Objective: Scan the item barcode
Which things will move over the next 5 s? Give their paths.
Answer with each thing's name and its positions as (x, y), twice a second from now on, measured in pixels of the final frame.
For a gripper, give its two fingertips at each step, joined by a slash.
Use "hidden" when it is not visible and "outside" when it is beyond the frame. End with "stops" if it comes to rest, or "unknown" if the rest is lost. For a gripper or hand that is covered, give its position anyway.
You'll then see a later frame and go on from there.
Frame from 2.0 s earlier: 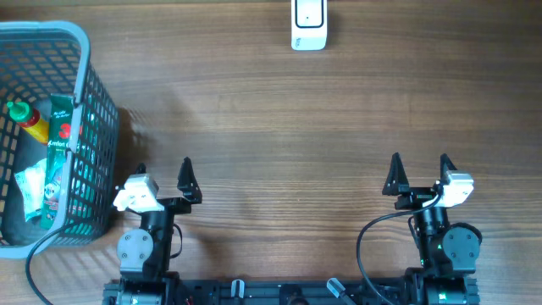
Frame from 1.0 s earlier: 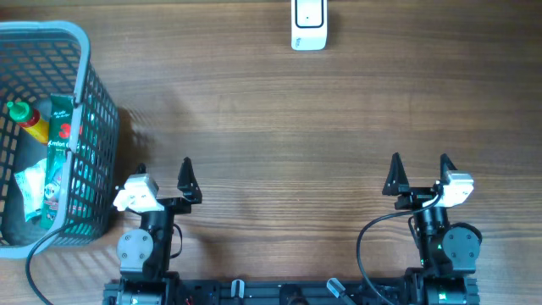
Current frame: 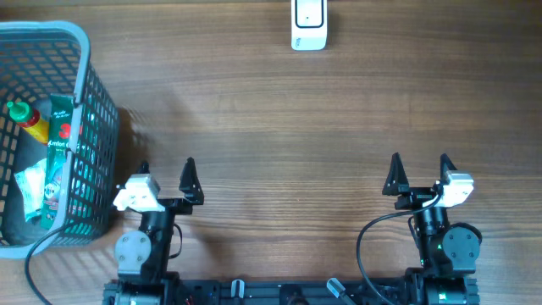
red sauce bottle with green cap: (32, 123) (32, 123) hidden hidden (32, 123) (32, 123) (32, 123) (32, 123) (12, 97) (55, 76) (158, 92)
robot's left gripper: (146, 162)/(188, 159) (137, 143)/(185, 145) (134, 103)/(185, 98) (25, 72)/(67, 29) (9, 127)/(25, 79) (19, 130)/(33, 88) (15, 127)/(28, 95) (27, 127)/(35, 109) outside (34, 86)/(48, 61) (183, 91)/(206, 78)

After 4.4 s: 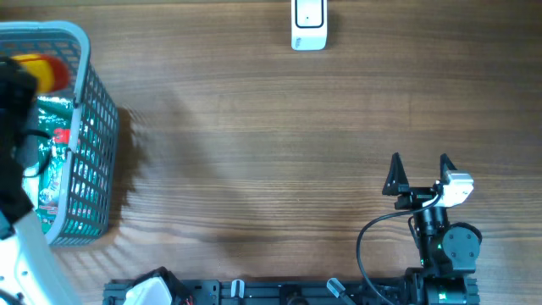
red sauce bottle with green cap: (34, 73) (137, 89) (241, 105) (285, 105) hidden hidden (298, 116) stops
robot's left gripper: (0, 91)/(13, 63) (164, 89)/(186, 75) (246, 97)/(265, 85) (271, 81)/(289, 82) (286, 103)/(303, 106) (281, 102)/(321, 106) (239, 63)/(292, 60) outside/(35, 55) outside/(9, 103) (17, 162)/(61, 142) (38, 163)/(78, 152)

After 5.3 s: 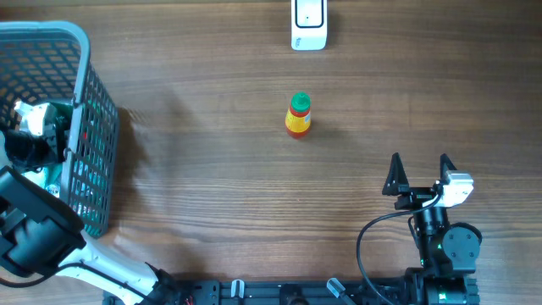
green 3M gloves packet: (64, 165) (57, 150) (28, 121) (19, 78) (142, 92) (236, 115) (256, 141) stops
robot's left gripper: (53, 160)/(87, 153) (80, 158)/(80, 158) (14, 114)/(14, 114) outside (132, 89)/(132, 89) (223, 110)/(223, 109) (237, 134)/(249, 123) (163, 87)/(204, 58) outside (30, 122)/(54, 84) (74, 118)/(101, 90)

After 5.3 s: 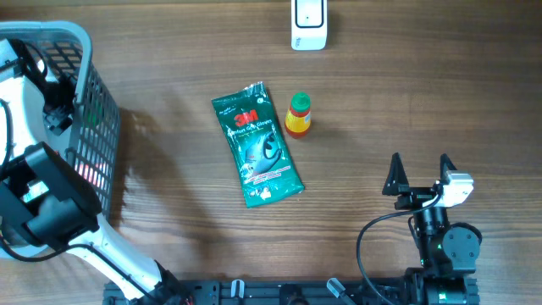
small jar with green lid: (87, 114) (84, 119) (78, 129) (66, 139) hidden hidden (135, 64) hidden hidden hidden hidden
robot's left gripper: (75, 119)/(102, 91) (77, 129)/(103, 98) (65, 152)/(89, 121) (63, 153)/(85, 118) (79, 159)/(93, 135) (26, 120)/(41, 90) (163, 95)/(193, 79) (212, 116)/(238, 105) (237, 117)/(261, 105) (242, 136)/(278, 123) (164, 63)/(208, 37)

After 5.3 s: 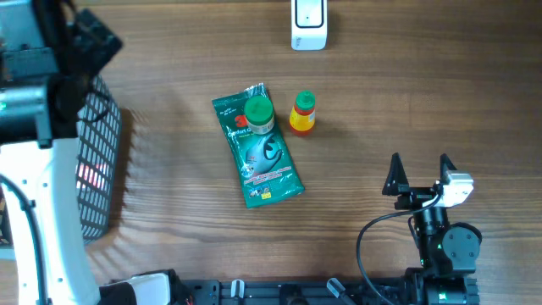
small red and white pack: (88, 176) (88, 176) (88, 176) hidden hidden hidden (368, 83) hidden hidden (327, 150) (327, 150)
robot's left gripper: (51, 75)/(91, 34) (35, 170)/(46, 122) (91, 193)/(96, 153) (98, 188)/(102, 170) (9, 111)/(14, 85) (196, 68)/(217, 57) (343, 96)/(366, 100) (331, 147)/(350, 153) (323, 130)/(351, 141) (89, 56)/(129, 36) (1, 189)/(1, 139)

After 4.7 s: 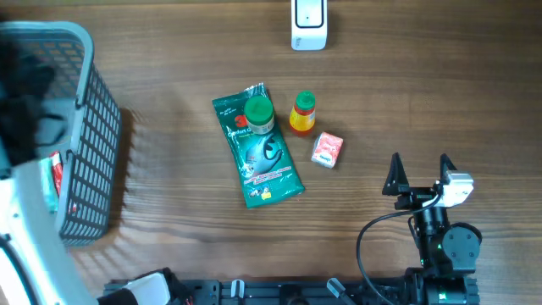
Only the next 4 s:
light teal wipes packet: (36, 189) (40, 187) (42, 186) (54, 145) (66, 103) (132, 104) (279, 168) (287, 180) (287, 180)
robot's left gripper: outside/(15, 71) (18, 207)/(15, 166) (39, 226)/(33, 189) (39, 202)/(39, 202) outside (157, 120)/(158, 120) (267, 162)/(267, 162) (268, 170)/(291, 172) (254, 171)/(295, 172)

